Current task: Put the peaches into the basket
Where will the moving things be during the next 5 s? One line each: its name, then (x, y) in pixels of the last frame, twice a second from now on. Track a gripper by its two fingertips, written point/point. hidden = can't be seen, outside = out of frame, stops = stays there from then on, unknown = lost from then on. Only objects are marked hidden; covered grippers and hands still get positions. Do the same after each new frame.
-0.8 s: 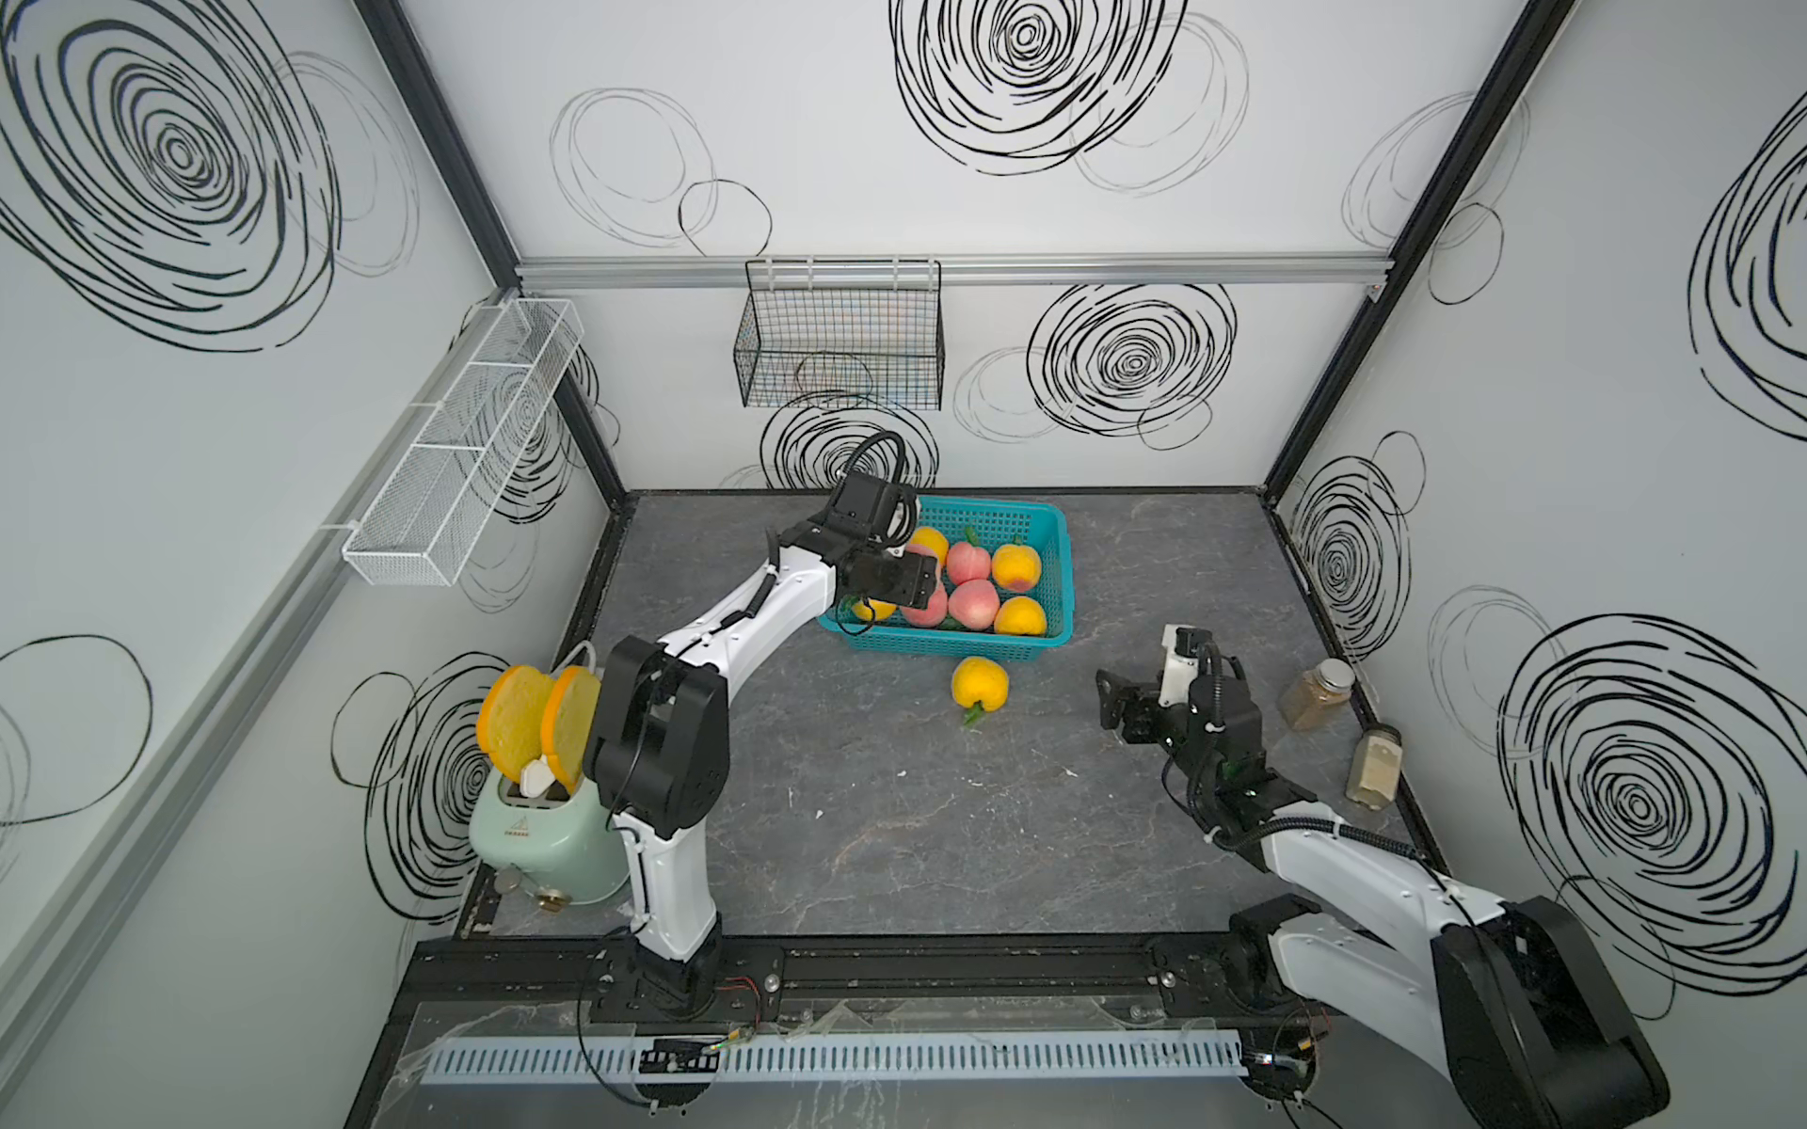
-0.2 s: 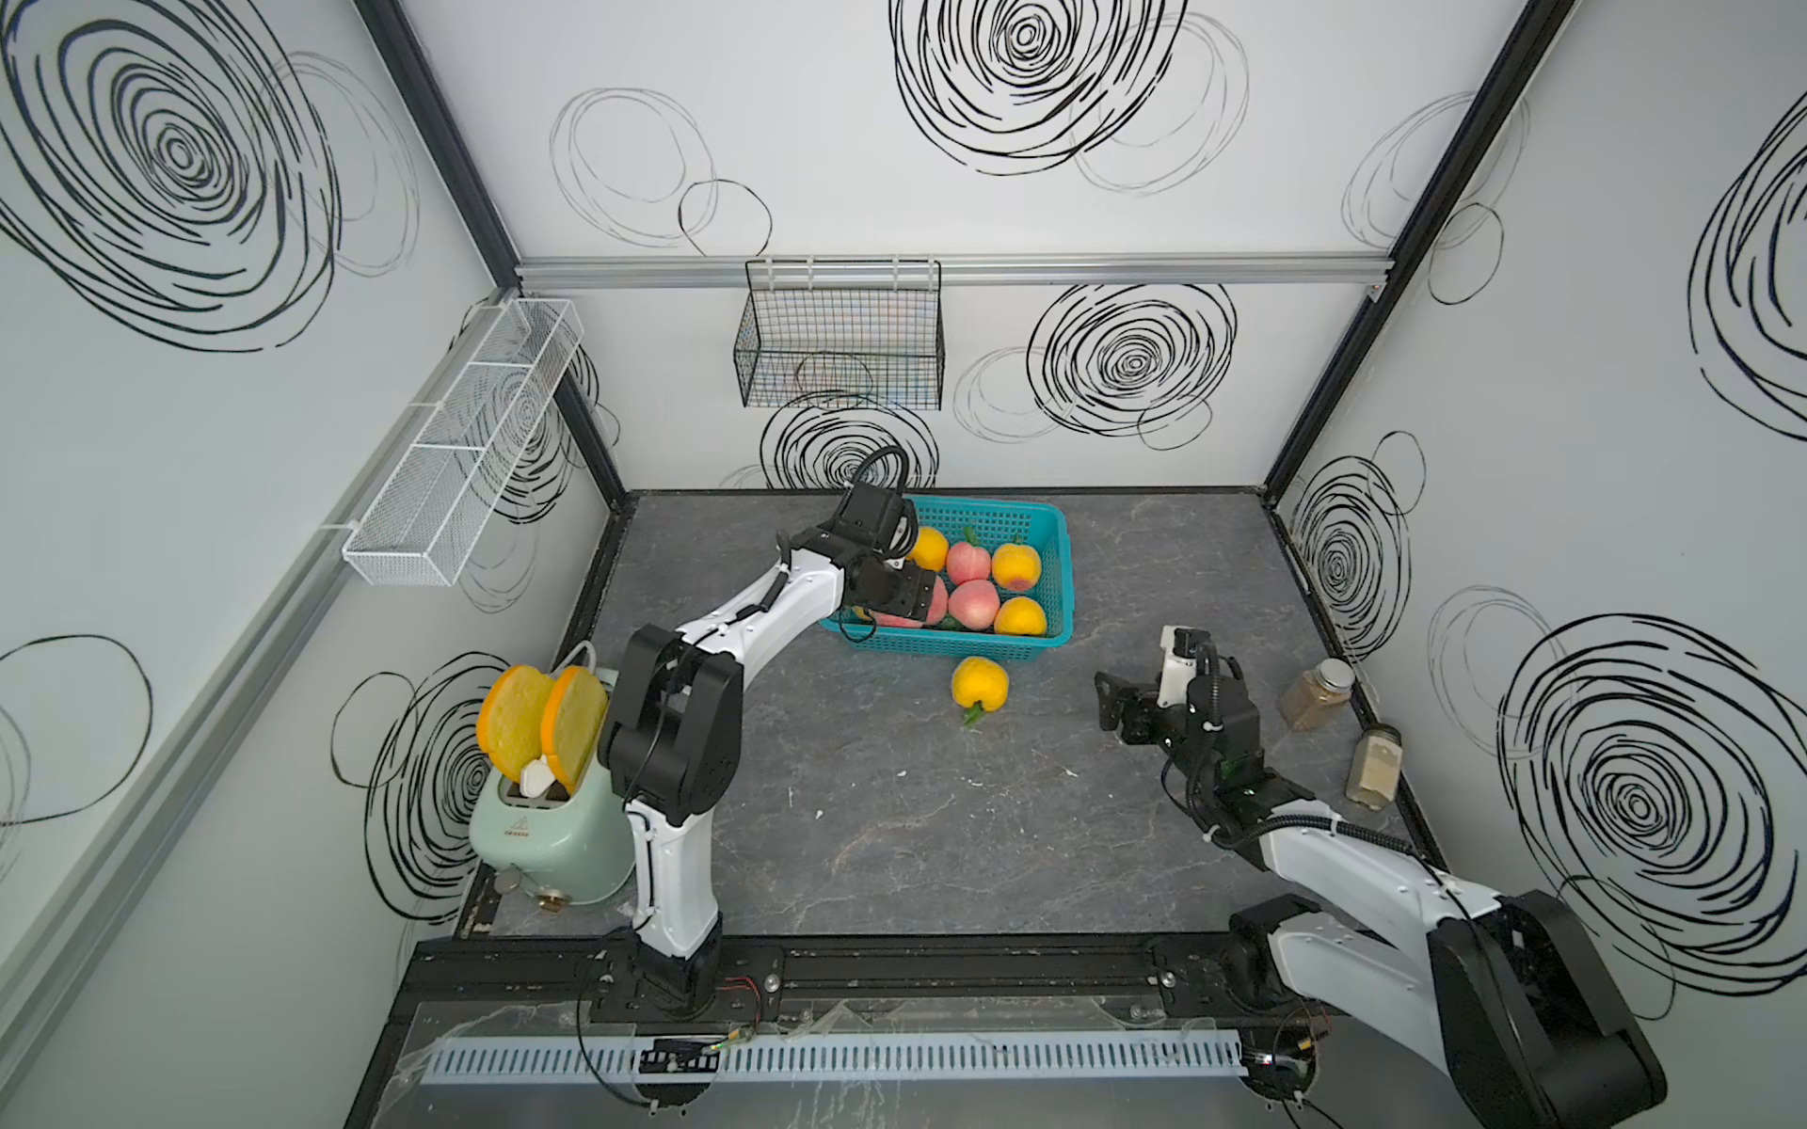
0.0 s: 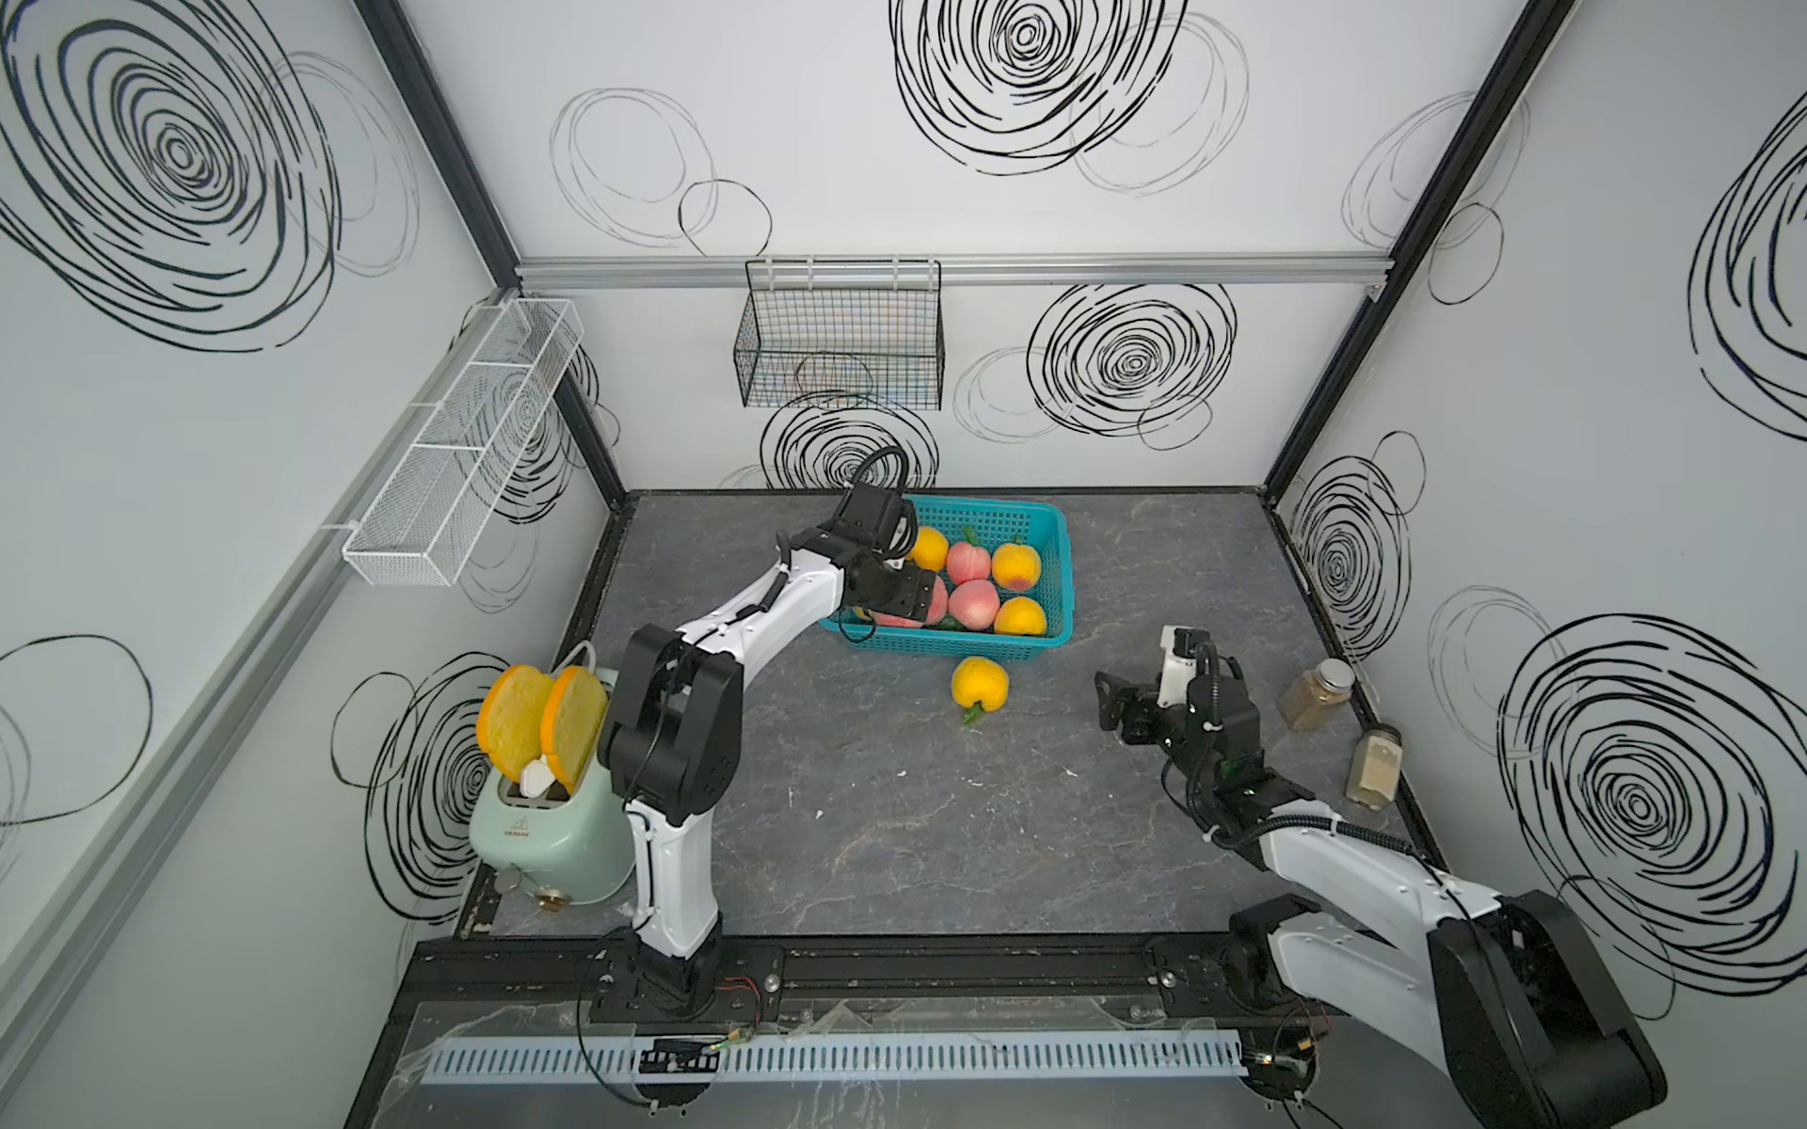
robot's left gripper: (880, 591)/(930, 601) (861, 598)/(911, 603) (842, 614)/(887, 610) stops
robot's right gripper: (1098, 676)/(1156, 677) (1093, 681)/(1151, 681) (1059, 689)/(1112, 690) (982, 675)/(1033, 669) (969, 681)/(1020, 680) (958, 680)/(1008, 679) (955, 682)/(1006, 682) (954, 686)/(1003, 686) stops

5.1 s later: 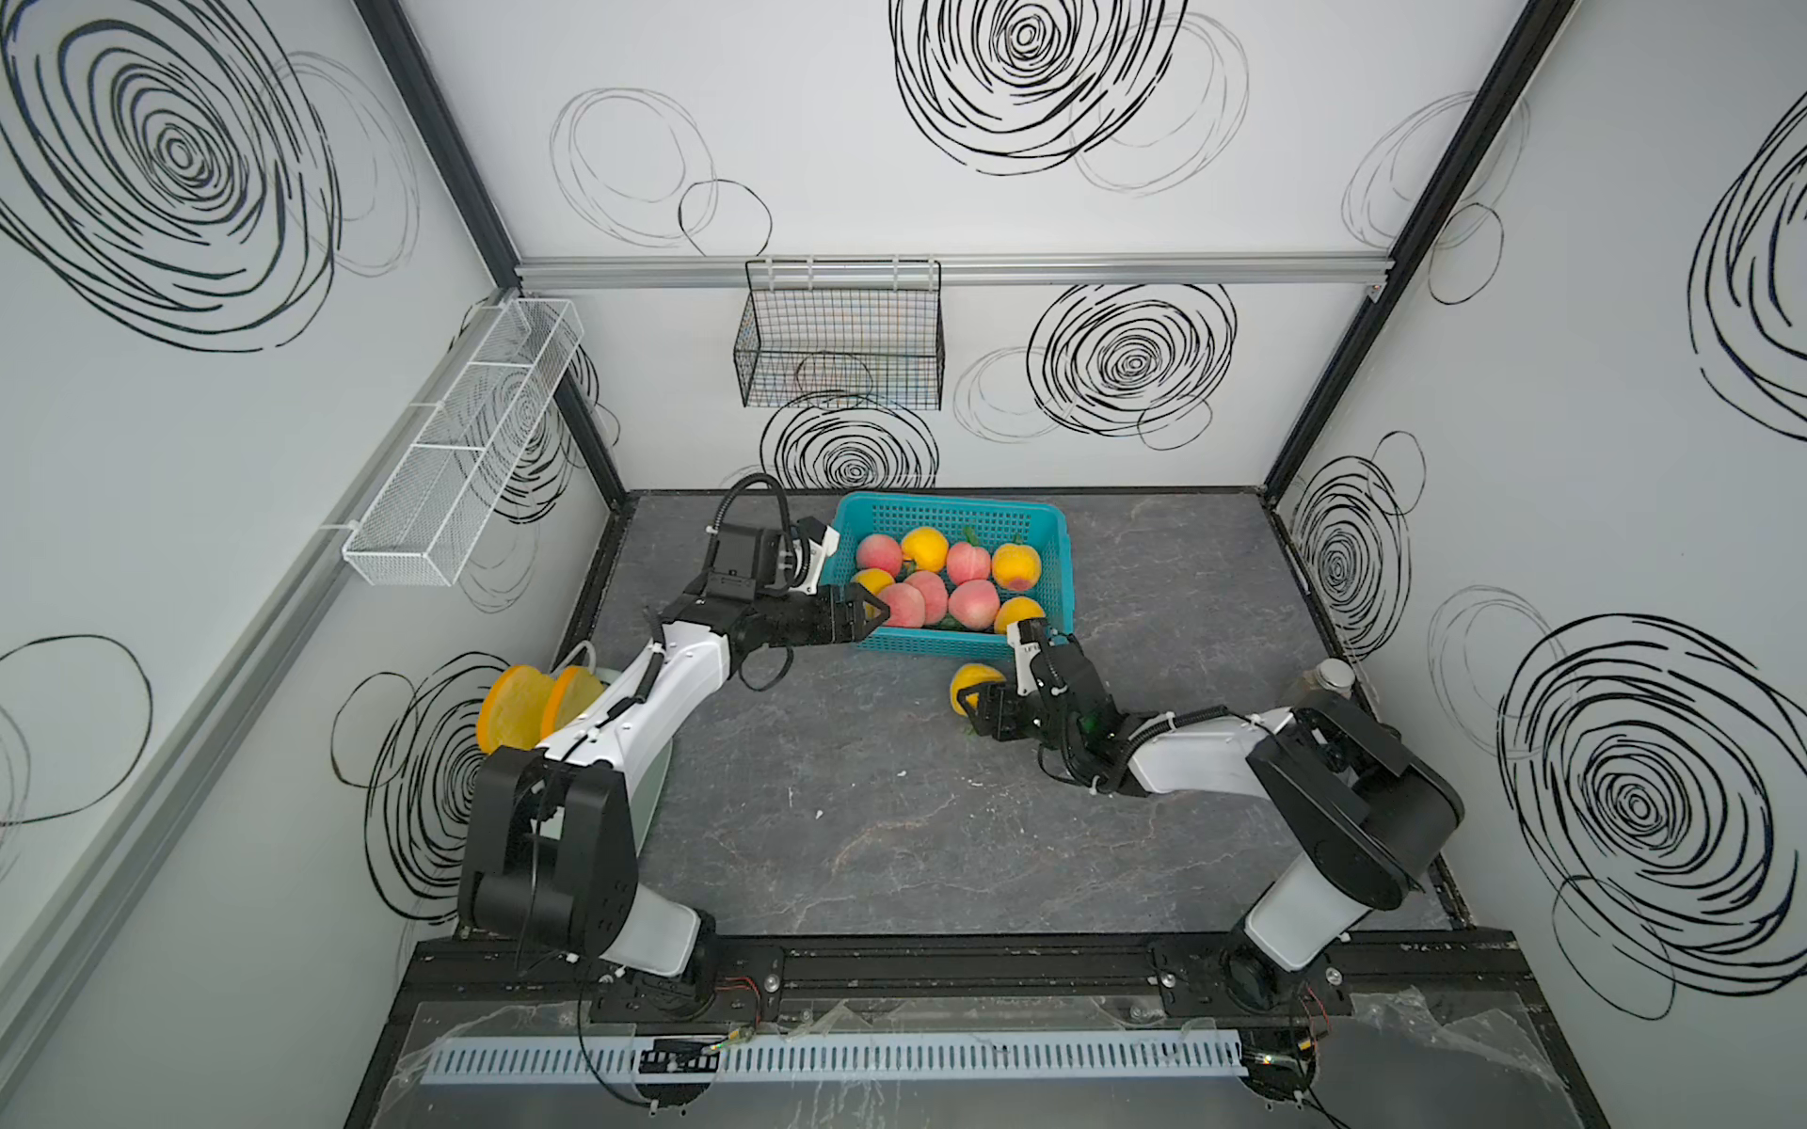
yellow peach: (980, 692) (991, 680) (1005, 646) (1016, 613) (1026, 582) (1016, 570) stops
robot's left gripper: (847, 618)/(888, 613) (847, 618)/(888, 613) (847, 618)/(889, 613) (847, 618)/(888, 613) (847, 618)/(889, 613) (847, 618)/(889, 613) (846, 618)/(888, 613) (846, 618)/(888, 613) (839, 618)/(883, 614) (770, 568)/(830, 557) (665, 650)/(715, 607)
robot's right gripper: (960, 696)/(998, 693) (974, 687)/(1012, 684) (988, 651)/(1028, 648) (998, 612)/(1038, 611) (1014, 583)/(1053, 586) (998, 567)/(1034, 569) (993, 565)/(1030, 568) (991, 562)/(1036, 566) (1016, 553)/(1066, 551) (1146, 556)/(1219, 565) (1229, 643)/(1303, 672)

